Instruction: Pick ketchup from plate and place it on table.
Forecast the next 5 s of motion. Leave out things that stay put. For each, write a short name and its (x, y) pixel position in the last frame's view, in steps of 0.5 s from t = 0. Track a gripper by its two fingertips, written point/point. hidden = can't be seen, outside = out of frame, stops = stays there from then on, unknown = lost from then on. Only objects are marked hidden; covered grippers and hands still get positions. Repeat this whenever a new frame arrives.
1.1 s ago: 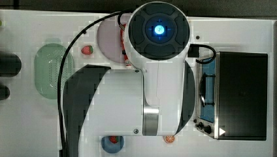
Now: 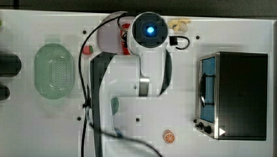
gripper: (149, 58)/(131, 44) (142, 52)/(124, 46) (142, 52)/(124, 48) (140, 47)/(122, 45) (138, 45)/(122, 43) (136, 43)/(124, 42) (142, 46)/(129, 45) (148, 46)/(131, 44) (153, 74)/(138, 71) (156, 94)/(143, 89) (158, 92)/(141, 86)

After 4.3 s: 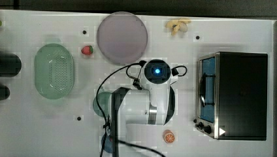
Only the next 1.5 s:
gripper: (157, 92)/(144, 88) (158, 94)/(141, 88) (159, 90)/(141, 82) (162, 91)/(145, 75)

